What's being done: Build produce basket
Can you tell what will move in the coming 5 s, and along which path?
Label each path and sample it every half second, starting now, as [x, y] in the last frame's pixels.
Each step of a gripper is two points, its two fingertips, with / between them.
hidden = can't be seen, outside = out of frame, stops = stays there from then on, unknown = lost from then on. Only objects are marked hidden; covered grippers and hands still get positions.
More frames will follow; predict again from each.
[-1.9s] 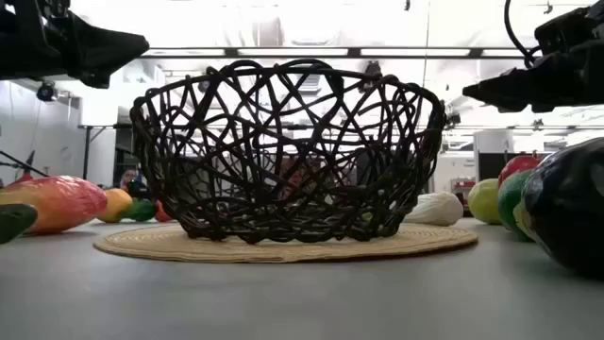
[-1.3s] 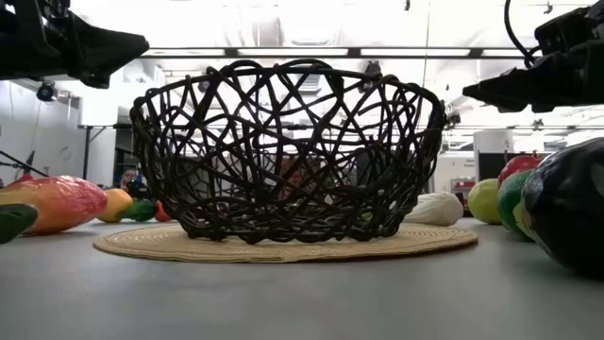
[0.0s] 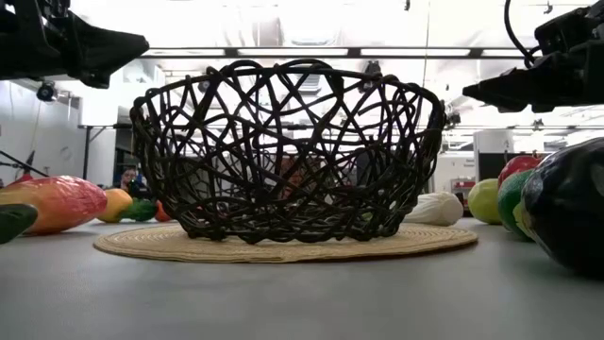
robot's left gripper: [148, 53]/[146, 50] [148, 53]/[146, 50] [148, 48]/[145, 40] [139, 15]/[137, 8] outside stops
robot's right gripper: [476, 111]/[462, 113] [474, 96]/[463, 114] [471, 62]/[459, 83] [459, 71]/[455, 92] [452, 46]/[449, 68] [413, 42]/[420, 59] [390, 69]/[405, 81] [381, 99]/[406, 104] [377, 154]/[405, 158] [381, 192]/[409, 194] [374, 208]/[401, 210]

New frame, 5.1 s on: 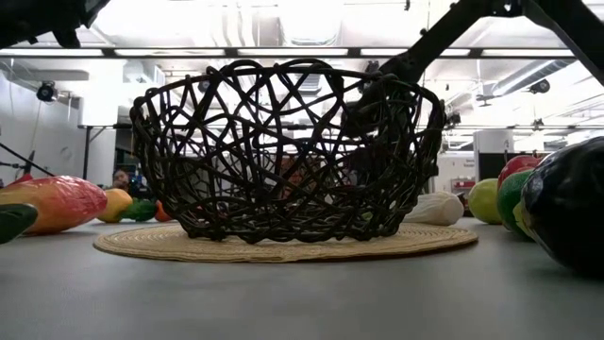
white fennel bulb: [418, 209] [418, 209] [412, 208] [416, 203] [402, 182] [377, 127] [348, 70] [327, 98] [306, 127] [301, 136] [296, 159]
robot's right gripper: [374, 210]/[400, 212] [381, 218]/[397, 219] [385, 216]/[390, 216] [384, 200]/[385, 200] [384, 136]/[385, 136] [363, 54]/[363, 54] [336, 27]/[336, 28] [311, 57]/[311, 58] [292, 84]/[292, 85] [288, 86]/[291, 91] [288, 96]/[298, 108]

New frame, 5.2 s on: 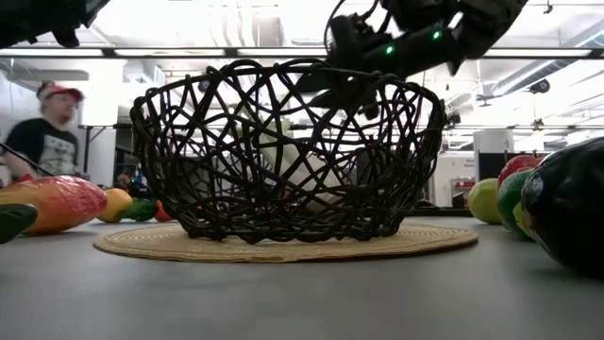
robot's left gripper: outside [131, 18]/[133, 14] [153, 51]/[154, 45] [169, 72]/[173, 66] [180, 46]/[184, 42] [183, 96]/[183, 96] [158, 175]/[158, 175] [166, 184]/[167, 184] [180, 190]/[185, 191] [177, 211]/[181, 214] [170, 205]/[170, 207]
robot's right gripper: [300, 86]/[308, 99] [365, 50]/[364, 67] [413, 50]/[400, 65] [437, 38]/[421, 51] [442, 36]/[426, 48] stops

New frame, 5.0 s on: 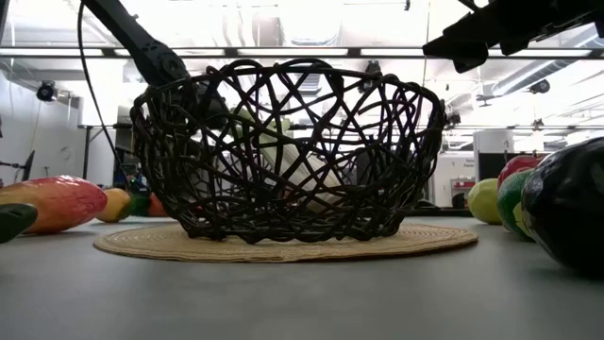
carrot with green leaves: [167, 206] [172, 154] [182, 90] [208, 7] [217, 78] [237, 102] [238, 140] [235, 173] [236, 182] stops
robot's left gripper: [170, 205]/[170, 207] [176, 152]/[178, 155] [191, 83]/[194, 83] [226, 9]/outside [221, 88]/[216, 82] [242, 115]/[235, 112] [245, 128]/[233, 127] [244, 134]/[230, 134] [256, 97]/[247, 93] [211, 33]/[214, 16] [132, 48]/[142, 35]
robot's right gripper: [442, 36]/[426, 49] [442, 36]/[426, 49] [442, 36]/[426, 49] [443, 39]/[427, 51] [444, 43]/[428, 55] [446, 48]/[430, 59] stops

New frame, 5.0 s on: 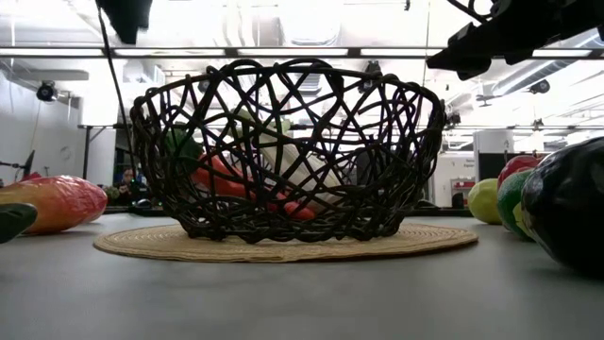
red-yellow papaya: [49, 205] [49, 205] [49, 205] [49, 205] [49, 205] [51, 205] [50, 186] [141, 91] [201, 48] [248, 23] [290, 2]
robot's left gripper: [132, 48]/[142, 35] [73, 87]/[86, 88] [49, 143]/[78, 139] [18, 175]/[55, 179] [24, 182]/[60, 186] [23, 195]/[50, 199] [25, 185]/[42, 188] [132, 84]/[143, 80] outside outside outside
robot's right gripper: [447, 51]/[431, 62] [447, 52]/[431, 63] [449, 54]/[432, 65] [450, 56]/[432, 67] [450, 56]/[433, 68] [450, 56]/[433, 68] [450, 56]/[433, 68] [446, 46]/[429, 59] outside/[392, 16] outside outside

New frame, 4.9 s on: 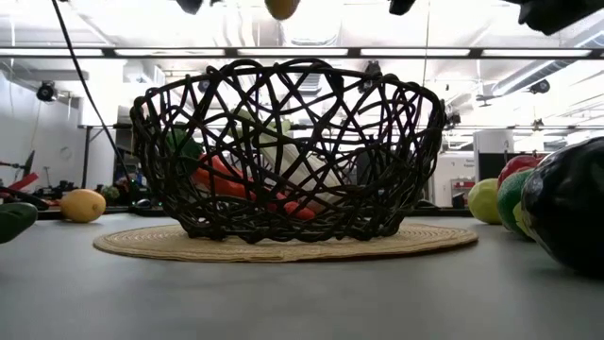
white fennel bulb: [294, 168] [294, 168] [294, 168] [294, 168] [294, 168] [294, 168] [294, 168] [294, 168] [294, 168] [304, 173] [311, 176]
carrot with green leaves: [236, 182] [236, 182] [236, 182] [236, 182] [236, 182] [236, 182] [236, 182] [236, 182] [236, 182] [240, 189] [243, 193]
red-yellow papaya: [285, 2] [311, 3] [312, 5] [314, 8] [334, 59] [323, 93] [287, 102] [258, 113] [255, 128] [256, 165] [257, 187]
robot's right gripper: outside outside outside outside [334, 48]/[343, 61] [326, 43]/[336, 60] [276, 59]/[291, 76] [249, 79]/[269, 91] [243, 101]/[270, 114] [240, 101]/[272, 116] [271, 57]/[294, 72]

